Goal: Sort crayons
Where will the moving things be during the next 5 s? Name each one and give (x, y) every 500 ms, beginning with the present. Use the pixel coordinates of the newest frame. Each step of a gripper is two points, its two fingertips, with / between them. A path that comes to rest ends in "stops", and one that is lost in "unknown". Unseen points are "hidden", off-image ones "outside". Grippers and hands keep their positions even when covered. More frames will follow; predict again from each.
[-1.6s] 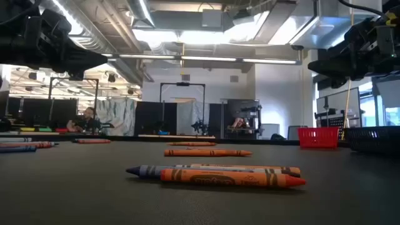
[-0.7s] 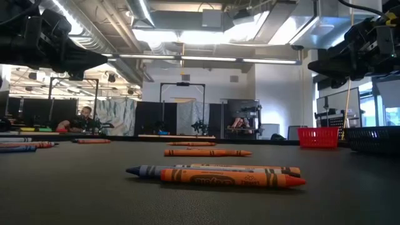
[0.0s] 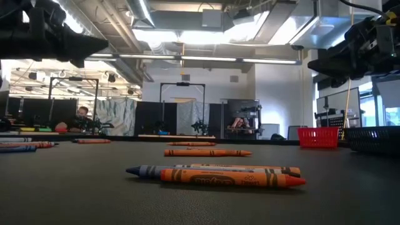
red crayon: (93, 141) (93, 141) (93, 141) (93, 141) (93, 141) (93, 141) (93, 141) (93, 141) (109, 124) (136, 95) (162, 66)
left gripper: (109, 43)/(107, 45) (113, 58)/(111, 61) (117, 74)/(115, 76) (124, 74)/(117, 76) (113, 98)/(108, 99) (103, 123)/(99, 122) (99, 136)/(96, 135) (100, 141)/(97, 140) (116, 125)/(113, 124) (141, 93)/(139, 94) (166, 62)/(164, 64)
right gripper: (308, 64)/(308, 66) (298, 60)/(299, 62) (289, 56)/(289, 58) (288, 39)/(292, 47) (268, 43)/(271, 49) (249, 48)/(250, 52) (241, 50)/(242, 53) (241, 50)/(242, 53) (240, 49)/(241, 53) (240, 47)/(240, 52) (239, 45)/(240, 52)

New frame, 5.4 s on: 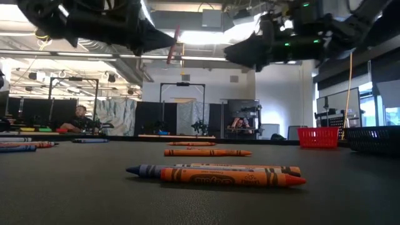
red crayon: (173, 45) (182, 46) (182, 38) (183, 39) (194, 41) (246, 41) (285, 75) (307, 104) (311, 122) (316, 133) hidden
left gripper: (176, 41)/(175, 43) (184, 41)/(183, 44) (186, 32)/(184, 34) (186, 33)/(184, 35) (185, 39)/(184, 41) (184, 58)/(182, 61) (184, 58)/(183, 61) (184, 58)/(183, 61) (184, 58)/(183, 61) (183, 61)/(182, 64) (175, 80)/(174, 83)
right gripper: (225, 49)/(226, 58) (188, 46)/(189, 54) (182, 37)/(184, 43) (175, 42)/(177, 46) (187, 45)/(188, 48) (244, 47)/(246, 49) (284, 79)/(286, 81) (308, 111)/(309, 111) (309, 126)/(312, 125) (302, 124)/(308, 124) (265, 100)/(268, 101)

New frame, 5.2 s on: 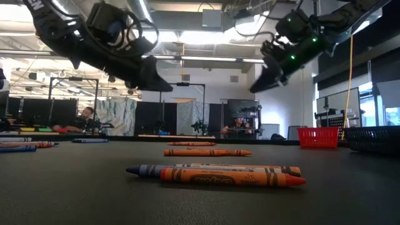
red crayon: (200, 144) (200, 144) (200, 144) (200, 144) (201, 143) (209, 142) (218, 142) (218, 144) (223, 141) (249, 123) (275, 105)
left gripper: (173, 88)/(171, 90) (169, 96)/(168, 97) stops
right gripper: (250, 90)/(252, 92) (221, 101)/(223, 103) (217, 121)/(217, 121) (213, 142)/(212, 140) (212, 146)/(211, 144) (223, 144)/(222, 142) (232, 140)/(230, 139) (223, 137)/(220, 136) (231, 144)/(227, 141) (255, 125)/(252, 123) (280, 106)/(277, 105)

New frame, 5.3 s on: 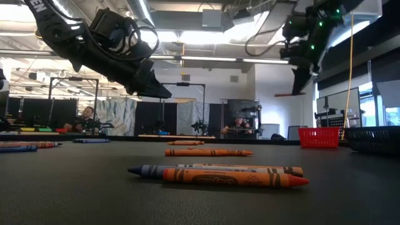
red crayon: (290, 94) (301, 108) (311, 119) hidden hidden hidden hidden hidden hidden hidden hidden
red crayon: (184, 143) (184, 143) (184, 143) (184, 143) (184, 143) (184, 143) (184, 143) (184, 143) (186, 133) (195, 92) (199, 59)
left gripper: (172, 96)/(170, 97) (172, 96)/(170, 97) (172, 95)/(170, 97) (172, 95)/(170, 96) (173, 94)/(171, 96) (177, 117)/(173, 118) (177, 137)/(173, 137) (173, 144)/(175, 142) (175, 134)/(177, 132) (187, 97)/(187, 94) (194, 66)/(193, 64)
right gripper: (294, 95)/(292, 94) (306, 109)/(304, 108) (311, 119)/(309, 117) (286, 109)/(283, 107) (251, 106)/(248, 103) (230, 106)/(228, 103) (221, 106)/(219, 103) (222, 108)/(219, 105) (225, 104)/(222, 101) (233, 88)/(230, 84) (215, 71)/(214, 66)

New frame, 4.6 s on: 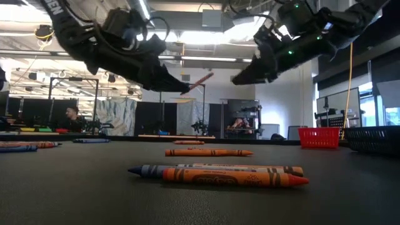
red crayon: (197, 84) (199, 58) (200, 53) (218, 62) (236, 70) (268, 89) (302, 110) (311, 124) hidden hidden hidden
left gripper: (189, 89)/(189, 86) (194, 65)/(193, 64) (196, 60)/(194, 59) (193, 71)/(193, 68) (189, 82)/(191, 77) (189, 84)/(191, 79) (189, 84)/(191, 79) (189, 84)/(191, 79) (189, 84)/(191, 79) (190, 80)/(191, 77) (187, 93)/(187, 91)
right gripper: (235, 84)/(231, 80) (213, 66)/(212, 62) (201, 45)/(201, 39) (217, 56)/(217, 52) (234, 66)/(233, 64) (264, 86)/(262, 84) (297, 108)/(295, 107) (307, 124)/(304, 123) (295, 112)/(292, 110) (260, 84)/(258, 82) (242, 51)/(241, 46)

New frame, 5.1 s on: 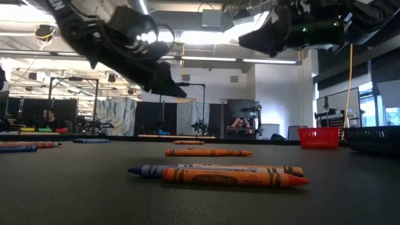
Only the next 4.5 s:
red crayon: (188, 142) (188, 142) (188, 142) (188, 142) (188, 142) (188, 142) (189, 131) (195, 95) (200, 61) (201, 48)
left gripper: (186, 97)/(186, 95) (183, 111)/(185, 110) (181, 126)/(183, 124) (179, 141)/(181, 139) (176, 144)/(179, 142) (176, 143)/(178, 142) (179, 132)/(181, 131) (188, 99)/(189, 98) (194, 70)/(194, 68) (196, 57)/(196, 55)
right gripper: (240, 44)/(239, 39) (240, 45)/(239, 40) (240, 46)/(239, 40) (240, 47)/(239, 41) (240, 47)/(239, 41) (240, 48)/(239, 41) (240, 51)/(239, 44) (241, 57)/(239, 50) (228, 56)/(227, 49) (210, 48)/(208, 38)

